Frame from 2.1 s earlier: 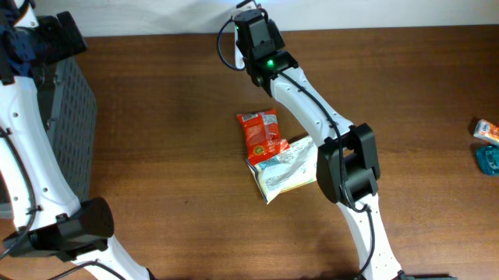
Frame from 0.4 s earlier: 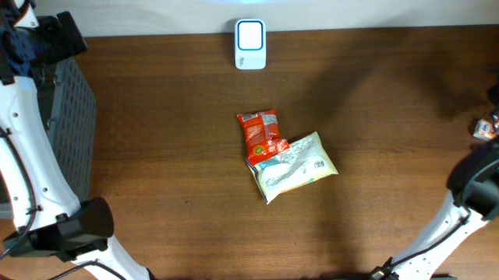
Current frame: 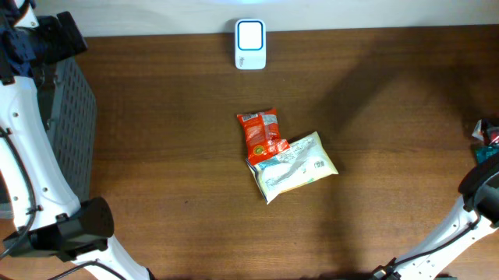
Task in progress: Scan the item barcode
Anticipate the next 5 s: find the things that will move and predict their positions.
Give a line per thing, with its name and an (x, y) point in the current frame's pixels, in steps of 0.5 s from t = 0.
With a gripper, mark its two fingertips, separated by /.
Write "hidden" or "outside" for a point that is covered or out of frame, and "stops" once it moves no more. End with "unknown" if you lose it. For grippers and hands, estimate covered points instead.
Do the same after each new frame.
red snack packet: (262, 136) (262, 136) (262, 136) (263, 137) (267, 131) (275, 119) (283, 107) (303, 100) (335, 97) (330, 107) (325, 117)
robot's right gripper: outside (470, 88)/(488, 112) (318, 82)/(337, 83) (259, 130)/(280, 122) (277, 125)/(277, 125) (340, 91)/(341, 91) (318, 102)/(321, 101) (279, 110)/(279, 110) (339, 103)/(340, 103) (325, 115)/(332, 113) (280, 121)/(303, 113)

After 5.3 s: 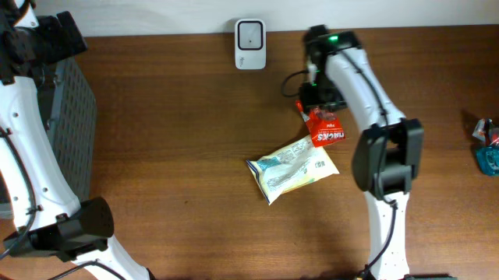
red snack packet: (321, 124) (321, 118) (310, 87) (251, 38) (254, 34) (356, 56) (447, 82) (451, 93) (455, 102) stops
robot's right gripper: (308, 114)/(331, 111) (320, 122)/(324, 122) (312, 84)/(313, 84) (262, 36)/(262, 36) (263, 36)/(264, 36) (376, 25)/(376, 25) (496, 110)/(496, 110) (488, 100)/(490, 102) (450, 100)/(461, 112) (401, 78)/(419, 94) (285, 161)/(317, 158)

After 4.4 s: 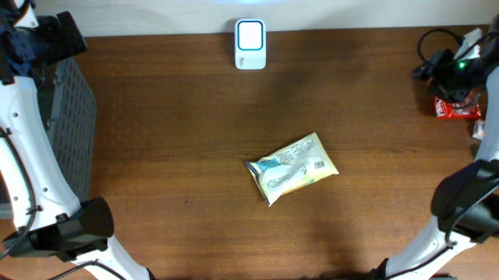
pale yellow wipes pack: (292, 168) (292, 168) (283, 164) (271, 155) (270, 154) (281, 158) stops
small dark foil packet: (488, 129) (490, 127) (494, 117) stops
robot's left gripper: (30, 53)/(76, 35) (30, 53)/(76, 35) (30, 53)/(76, 35) (30, 53)/(76, 35) (30, 53)/(76, 35) (30, 53)/(76, 35) (30, 53)/(76, 35) (30, 53)/(77, 35) (124, 74)/(154, 54) (192, 117)/(234, 116) (229, 172)/(254, 167)
robot's right gripper: (411, 73)/(425, 86) (291, 153)/(324, 152) (291, 165)/(301, 166) (275, 159)/(295, 165) (274, 135)/(278, 135) (283, 153)/(283, 153) (313, 108)/(348, 112) (371, 97)/(409, 110) stops

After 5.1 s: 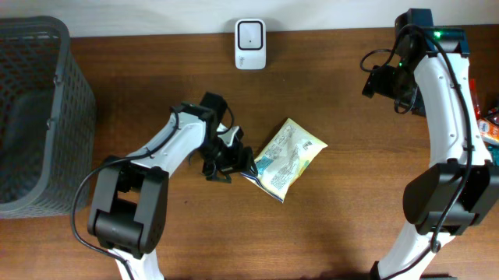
pale yellow wipes pack: (284, 159) (286, 159) (293, 155) (293, 154) (294, 154) (289, 155) (263, 147) (250, 137) stops
robot's left gripper: (232, 180)/(256, 174) (244, 179)/(265, 175) (257, 163)/(258, 163) (237, 157)/(254, 153) (241, 148)/(271, 143) (264, 148)/(264, 148) (224, 109)/(227, 109) (208, 113)/(223, 117) (223, 118)/(223, 118) (231, 124)/(231, 124) (228, 141)/(228, 141)
robot's right gripper: (373, 96)/(411, 110) (373, 96)/(411, 110) (373, 96)/(411, 110) (373, 96)/(411, 110) (373, 96)/(411, 110) (373, 96)/(411, 110) (373, 96)/(411, 110) (373, 96)/(411, 110) (365, 87)/(395, 102) (286, 106)/(286, 106) (273, 133)/(274, 133)

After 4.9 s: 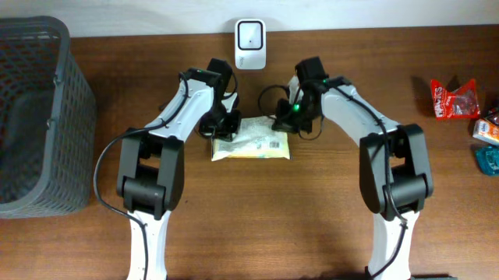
pale yellow wipes pack: (250, 138) (253, 139) (256, 140) (259, 141) (258, 136) (257, 135) (257, 134) (258, 133) (258, 133) (260, 133) (247, 125)
robot's left gripper: (231, 140)/(231, 140) (216, 135)/(216, 135) (235, 125)/(235, 125) (228, 140)/(228, 140) (217, 139)/(217, 139) (222, 124)/(222, 124) (214, 121)/(214, 121) (204, 123)/(217, 124) (205, 126)/(236, 122) (226, 138)/(227, 138) (219, 131)/(219, 131)
robot's right gripper: (273, 129)/(274, 129) (287, 141)/(287, 141) (282, 141)/(284, 142) (272, 148)/(272, 148) (275, 143)/(275, 143) (274, 114)/(274, 114) (278, 128)/(278, 128) (281, 128)/(288, 128) (316, 117)/(352, 125) (337, 111)/(373, 123) (337, 110)/(372, 122)

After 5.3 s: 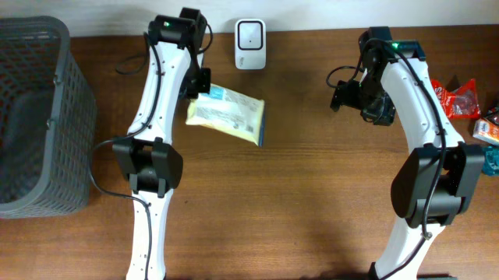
pale yellow wipes pack: (226, 114) (171, 89) (164, 84) (201, 105) (207, 116) (207, 118) (236, 129) (258, 137) (258, 137) (258, 134) (259, 127)
robot's left gripper: (194, 100)/(194, 100) (130, 67)/(130, 67) (147, 76)/(147, 76) (213, 101)/(215, 101) (245, 113)/(248, 113) (189, 106)/(189, 106) (230, 126)/(230, 126) (235, 130)/(235, 130) (265, 155)/(265, 155) (266, 160)/(266, 160) (278, 146)/(278, 146)

